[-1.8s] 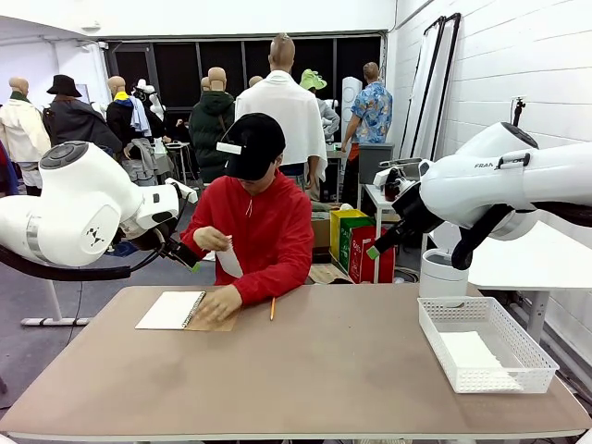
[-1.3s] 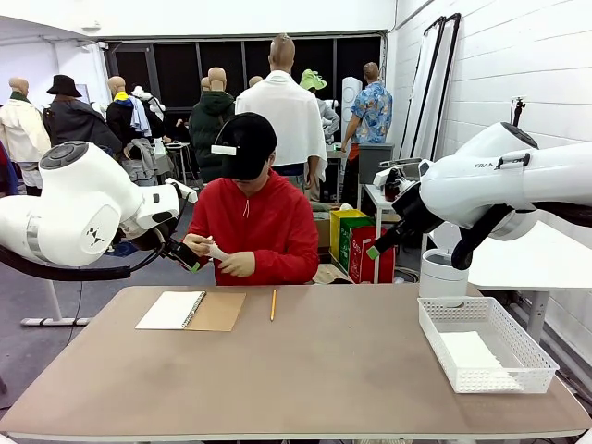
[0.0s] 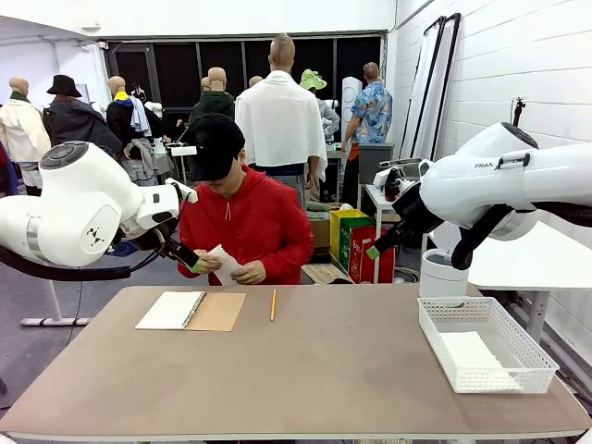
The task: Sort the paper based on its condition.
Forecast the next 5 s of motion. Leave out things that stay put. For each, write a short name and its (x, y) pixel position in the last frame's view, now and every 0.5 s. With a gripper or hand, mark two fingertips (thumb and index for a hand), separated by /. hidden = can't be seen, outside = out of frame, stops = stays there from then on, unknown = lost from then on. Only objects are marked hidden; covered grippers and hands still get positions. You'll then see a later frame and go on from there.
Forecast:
white sheet of paper: (225, 265) (230, 257) (229, 256) (231, 252) (231, 250) hidden hidden hidden hidden (235, 256) (251, 281)
hand on the left: (219, 258)/(219, 265) (226, 253)/(226, 262) (232, 248)/(230, 260) (232, 246)/(233, 255) (234, 236)/(237, 244) (233, 234)/(235, 242) (232, 234)/(232, 244) (234, 229)/(236, 237) (233, 230)/(240, 234) (214, 233)/(215, 241) (211, 243)/(210, 252)
hand on the right: (235, 269)/(231, 275) (236, 256)/(229, 263) (235, 247)/(226, 257) (238, 241)/(225, 251) (236, 238)/(225, 254) (235, 234)/(221, 249) (236, 229)/(218, 243) (234, 232)/(215, 248) (227, 236)/(211, 243) (231, 249)/(225, 255) (245, 262)/(241, 267)

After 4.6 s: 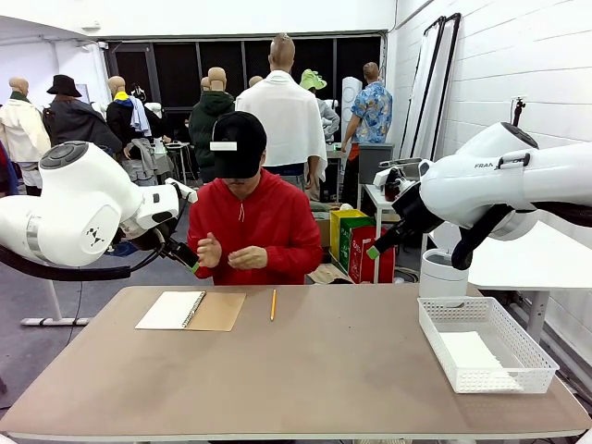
white sheet of paper: (235, 256) (255, 288) (274, 319) (286, 338) stops
right gripper: (370, 255)/(372, 250) (370, 255)/(372, 250) (370, 255)/(372, 250) (361, 258)/(363, 252) (334, 272)/(338, 265) (313, 289)/(317, 280) (310, 296)/(313, 286) (306, 302)/(309, 291) (300, 316)/(302, 303) (293, 329)/(296, 315) (289, 337)/(292, 323)
hand on the left: (210, 234)/(209, 242) (212, 246)/(210, 254) (214, 257)/(212, 267) (215, 264)/(213, 273) (217, 264)/(216, 274) (217, 269)/(215, 277) (210, 275)/(210, 283) (204, 281)/(205, 290) (208, 280)/(207, 288) (212, 279)/(208, 286) (216, 278)/(212, 285)
hand on the right: (232, 253)/(228, 258) (249, 264)/(244, 269) (265, 275)/(259, 281) (275, 282)/(268, 288) (275, 282)/(268, 288) (268, 281)/(262, 287) (252, 279)/(246, 286) (235, 277)/(229, 284) (229, 280)/(224, 289) (223, 284)/(218, 294) (224, 285)/(218, 293)

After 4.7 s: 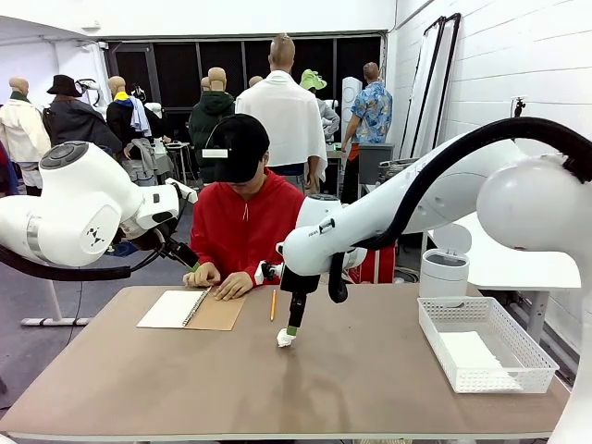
white sheet of paper: (286, 338) (286, 338) (286, 338) (285, 338) (283, 338) (302, 319) (336, 286) (367, 260) (382, 261) (387, 258) (411, 248)
right gripper: (290, 334)/(293, 320) (289, 339)/(292, 324) (287, 344)/(290, 329) (286, 348)/(288, 333) (285, 347)/(287, 337) (305, 327)/(306, 319) (339, 294)/(339, 287) (369, 267)/(369, 261) (382, 267)/(384, 262) (386, 264)/(390, 259) (409, 254)/(415, 251)
hand on the left: (214, 278)/(209, 285) (218, 278)/(214, 284) (222, 278)/(219, 284) (225, 278)/(223, 284) (225, 283)/(223, 288) (224, 285)/(222, 290) (222, 285)/(221, 291) (220, 285)/(220, 291) outside outside outside
hand on the right: (221, 286)/(216, 296) (225, 284)/(220, 291) (230, 283)/(225, 287) (234, 282)/(229, 284) (239, 284)/(233, 287) outside outside outside outside outside outside

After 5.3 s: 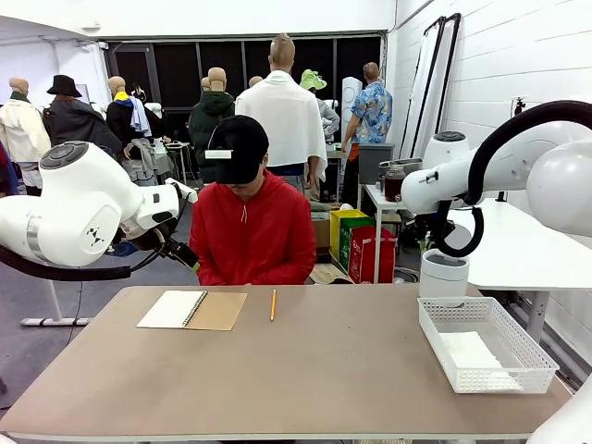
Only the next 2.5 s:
white sheet of paper: (426, 244) (438, 250) (441, 253) (443, 257) (443, 259) hidden
right gripper: (423, 250)/(430, 247) (434, 254)/(441, 253) (437, 257)/(444, 256) (439, 260)/(448, 258) (435, 260)/(453, 257) (430, 260)/(458, 256)

